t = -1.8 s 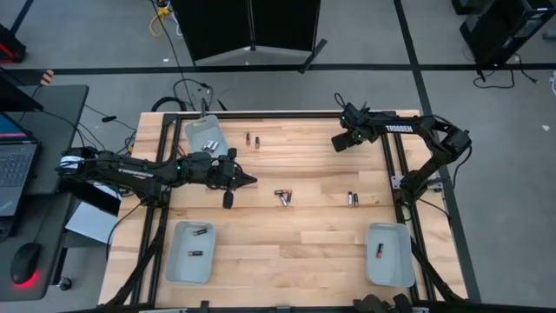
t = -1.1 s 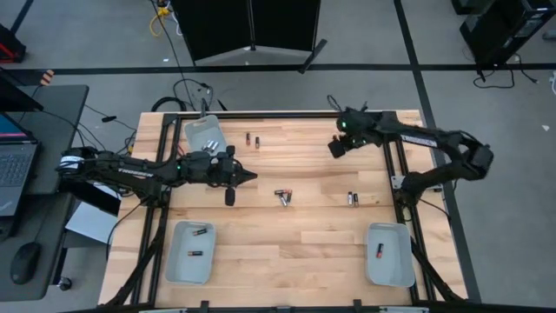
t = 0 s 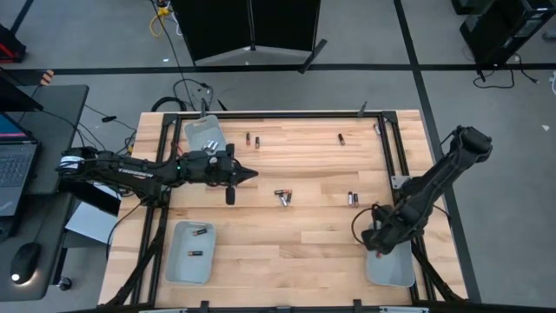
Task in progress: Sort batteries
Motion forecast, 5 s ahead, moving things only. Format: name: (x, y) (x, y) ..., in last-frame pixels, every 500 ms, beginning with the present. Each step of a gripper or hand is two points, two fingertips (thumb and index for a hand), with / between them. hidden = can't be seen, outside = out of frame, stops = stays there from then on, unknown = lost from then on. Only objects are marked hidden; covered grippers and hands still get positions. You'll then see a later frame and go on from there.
human hand: outside outside outside outside outside outside (390, 292)/(401, 282) (398, 285)/(408, 275) (397, 283)/(408, 273) (392, 275)/(408, 266) (395, 284)/(408, 273)
robot's right gripper: (387, 244)/(390, 243) (387, 240)/(393, 239) (379, 238)/(384, 236) (356, 186)/(356, 185) (362, 149)/(362, 149) (365, 140)/(366, 140) (370, 115)/(370, 114) (373, 116)/(373, 116) (370, 114)/(370, 114) (363, 105)/(363, 105) (368, 113)/(368, 113)

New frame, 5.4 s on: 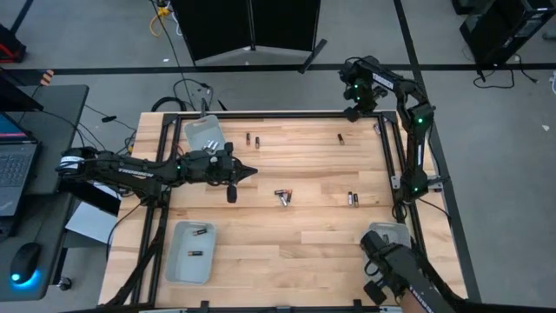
black and copper battery: (341, 139) (341, 139) (341, 139) (341, 139) hidden hidden hidden hidden (298, 149) (286, 160) (283, 165)
robot's left gripper: (257, 171)/(257, 171) (257, 171)/(257, 171) (257, 171)/(257, 171) (257, 171)/(257, 172) (257, 171)/(257, 172) (257, 170)/(257, 171) (257, 171)/(257, 171) (257, 171)/(257, 171) (258, 168)/(258, 169) (260, 163)/(260, 165) (276, 160)/(277, 171)
robot's right gripper: (367, 119)/(367, 119) (365, 112)/(365, 112) (373, 125)/(373, 125) (364, 121)/(364, 121) (348, 132)/(348, 132) (336, 136)/(337, 136) (336, 144)/(343, 142) (337, 146)/(342, 144) (309, 153)/(310, 152) (286, 167)/(287, 165) (285, 173)/(286, 170)

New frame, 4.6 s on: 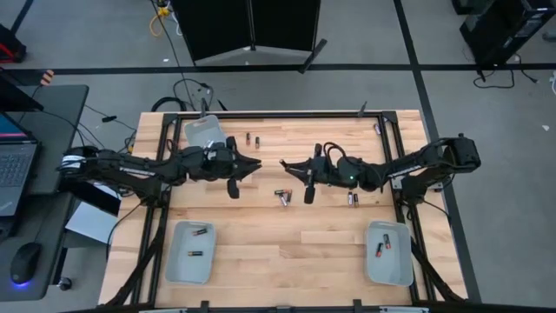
black and copper battery: (283, 163) (283, 165) (283, 168) (283, 170) hidden hidden hidden hidden hidden (200, 250) (200, 250)
robot's left gripper: (262, 162)/(262, 166) (280, 162)/(281, 173) (288, 168)/(288, 174) (284, 169)/(284, 173) (257, 191)/(256, 194) (209, 240)/(209, 243) (201, 243)/(201, 246) (201, 244)/(201, 251) (215, 240)/(215, 240) (247, 220)/(247, 220) (255, 204)/(255, 204)
robot's right gripper: (286, 168)/(286, 166) (285, 174)/(286, 171) (285, 175)/(286, 172) (285, 176)/(287, 166) (285, 176)/(288, 165) (287, 174)/(287, 169) (286, 172)/(287, 169) (287, 170)/(287, 167) (287, 174)/(287, 173) (293, 185)/(293, 184) (299, 197)/(301, 192)

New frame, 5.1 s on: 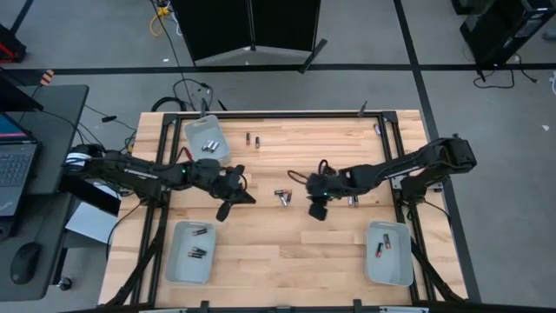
silver and purple battery: (350, 198) hidden hidden hidden hidden hidden (283, 175) (281, 173) (280, 173) (280, 172) (267, 158)
robot's left gripper: (255, 202)/(255, 202) (255, 202)/(255, 203) (255, 203)/(255, 203) (255, 203)/(255, 203) (256, 201)/(255, 202) (260, 188)/(260, 189) (265, 170)/(266, 173) (277, 172)/(278, 176) (285, 176)/(286, 180) (285, 174)/(285, 176) (275, 160)/(275, 163)
robot's right gripper: (310, 199)/(311, 193) (349, 209)/(350, 194) (353, 208)/(352, 190) (351, 206)/(350, 189) (350, 205)/(350, 194) (309, 189)/(310, 177) (281, 181)/(282, 167) (280, 180)/(280, 166) (280, 180)/(280, 166) (280, 181)/(281, 164) (291, 173)/(293, 156)

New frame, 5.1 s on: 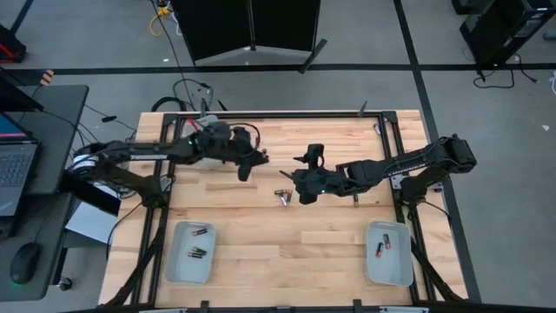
black and copper battery: (281, 192) (281, 192) (281, 192) (281, 192) (281, 192) (281, 192) (281, 192) (281, 192) (273, 190) (259, 185) (254, 183)
robot's left gripper: (268, 158)/(268, 160) (224, 155)/(225, 157) (212, 156)/(214, 158) (212, 157)/(213, 159) (214, 147)/(218, 153) (235, 140)/(238, 147) (247, 152)/(248, 160) (248, 156)/(249, 164) (248, 156)/(249, 164) (250, 160)/(249, 170) (249, 171)/(247, 181)
robot's right gripper: (293, 173)/(295, 159) (296, 173)/(296, 172) (296, 171)/(296, 170) (299, 168)/(300, 167) (298, 170)/(299, 169) (291, 189)/(291, 186) (285, 194)/(286, 185) (284, 195)/(284, 187) (284, 192)/(284, 189) (259, 186)/(259, 183) (256, 182)/(256, 178)

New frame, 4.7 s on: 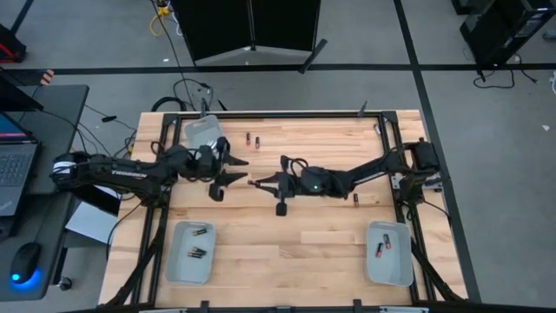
silver battery: hidden hidden hidden hidden hidden hidden hidden (307, 144) (309, 139) (312, 131) (315, 124)
robot's left gripper: (249, 164)/(248, 174) (250, 173)/(248, 183) (262, 179)/(259, 189) (261, 180)/(261, 183) (252, 183)/(251, 186) (236, 200)/(235, 203) (211, 238)/(211, 241) (225, 213)/(225, 216) (270, 196)/(270, 199) (287, 195)/(287, 198) (289, 188)/(289, 191)
robot's right gripper: (256, 186)/(256, 183) (255, 180)/(256, 176) (255, 181)/(256, 178) (255, 181)/(256, 178) (257, 182)/(261, 169) (265, 185)/(267, 177) (267, 179)/(267, 179) (274, 175)/(274, 175) (283, 199)/(283, 198) (283, 208)/(282, 199) (282, 204)/(281, 194)

